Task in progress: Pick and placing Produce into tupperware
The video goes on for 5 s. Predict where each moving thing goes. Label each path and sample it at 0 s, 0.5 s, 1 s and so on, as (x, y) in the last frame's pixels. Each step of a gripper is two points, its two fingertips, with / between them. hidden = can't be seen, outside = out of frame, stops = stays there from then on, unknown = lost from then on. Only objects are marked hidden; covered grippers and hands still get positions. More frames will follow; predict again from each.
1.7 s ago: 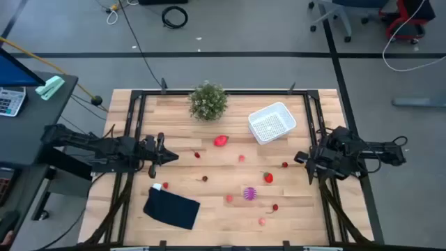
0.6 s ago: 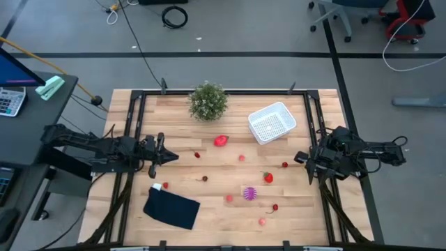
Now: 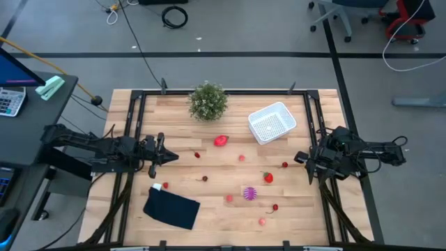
robot's left gripper: (179, 157)/(179, 159) (179, 157)/(179, 159) (179, 157)/(179, 158) (171, 154)/(171, 155) (167, 170)/(167, 171) (181, 160)/(181, 164) (190, 145)/(190, 155) (191, 143)/(190, 151) (192, 143)/(191, 149) (192, 147)/(192, 148) (192, 147)/(192, 147)

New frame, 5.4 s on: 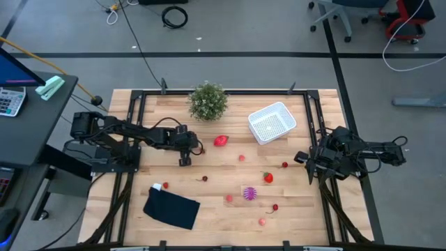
dark red cherry: (203, 151) (223, 140) (244, 128) (262, 119) (269, 122) (270, 125) (269, 128) (259, 139) hidden hidden hidden
robot's left gripper: (194, 147)/(194, 147) (219, 142)/(219, 142) (236, 123)/(236, 123) (256, 116)/(256, 116) (261, 120)/(261, 120) (260, 123)/(260, 124) (259, 126)/(259, 127) (259, 126)/(259, 128) (264, 120)/(264, 123) (256, 100)/(256, 105) (220, 108)/(220, 112)
robot's right gripper: (319, 188)/(310, 184) (319, 188)/(310, 184) (319, 188)/(310, 184) (319, 188)/(310, 184) (319, 188)/(310, 184) (319, 188)/(310, 184) (319, 188)/(310, 184) (319, 188)/(310, 184) (302, 175)/(296, 168) (316, 170)/(311, 161) (286, 146)/(282, 139)

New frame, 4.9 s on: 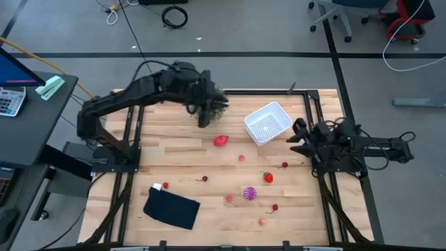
robot's left gripper: (227, 103)/(227, 107) (199, 132)/(199, 135) (193, 152)/(193, 154) (194, 149)/(194, 150) stops
robot's right gripper: (289, 148)/(285, 141) (265, 142)/(261, 135) (245, 145)/(243, 138) (269, 157)/(271, 151) (273, 170)/(274, 163) (278, 170)/(281, 164) (278, 169)/(280, 163) (276, 168)/(278, 161) (277, 169)/(279, 162) (277, 164)/(278, 164) (275, 157)/(275, 157)

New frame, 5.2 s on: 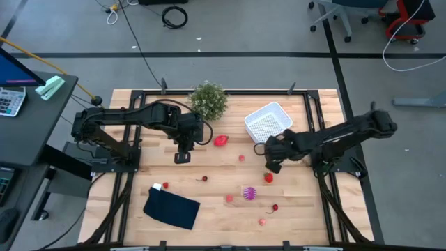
robot's right gripper: (274, 149)/(274, 149) (269, 118)/(269, 118) (264, 117)/(264, 117) (265, 123)/(265, 123) (263, 126)/(264, 124) (262, 115)/(264, 113) (267, 158)/(267, 155) (269, 176)/(270, 171) (263, 174)/(265, 167) (263, 172)/(264, 167) (260, 165)/(260, 165)

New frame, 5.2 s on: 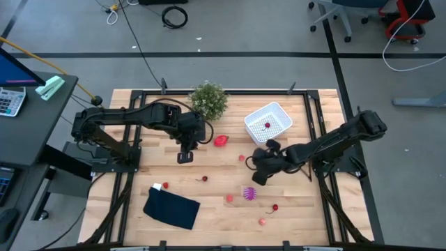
dark red cherry: (267, 125) hidden hidden hidden hidden hidden (258, 123) stops
robot's left gripper: (198, 146)/(198, 149) (200, 146)/(200, 148) (201, 146)/(201, 148) (201, 145)/(201, 148) (202, 145)/(202, 148) (202, 145)/(202, 149) (214, 138)/(214, 146) (217, 131)/(219, 142) (223, 130)/(226, 140) (222, 135)/(224, 145) (221, 137)/(223, 146)
robot's right gripper: (254, 160)/(254, 160) (262, 117)/(262, 117) (262, 116)/(262, 116) (259, 126)/(259, 126) (255, 126)/(258, 124) (252, 126)/(255, 123) (253, 149)/(255, 144) (253, 149)/(255, 144) (253, 144)/(255, 140) stops

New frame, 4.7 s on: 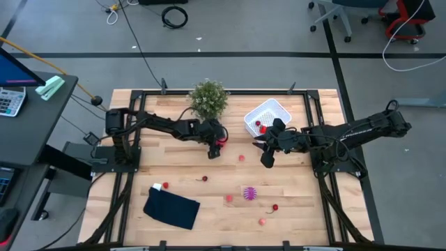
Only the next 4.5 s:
red strawberry: (263, 130) (263, 130) (263, 130) (263, 130) (263, 130) (263, 130) (264, 130) (265, 131) (270, 133) (273, 135)
large pinkish-red fruit: (220, 142) (220, 142) (229, 137) (246, 121) (257, 107) (264, 102) (266, 114) (264, 125) (261, 128) (259, 130)
robot's left gripper: (221, 136)/(223, 146) (221, 137)/(223, 146) (230, 133)/(233, 142) (250, 115)/(253, 125) (253, 91)/(256, 101) (269, 95)/(272, 104) (265, 111)/(268, 119) (263, 121)/(264, 130) stops
robot's right gripper: (253, 143)/(255, 138) (253, 143)/(255, 138) (253, 143)/(255, 138) (255, 143)/(257, 138) (262, 141)/(264, 136) (272, 132)/(274, 128) (274, 131)/(277, 127) (272, 133)/(275, 129) (269, 141)/(271, 138) (269, 146)/(271, 143)

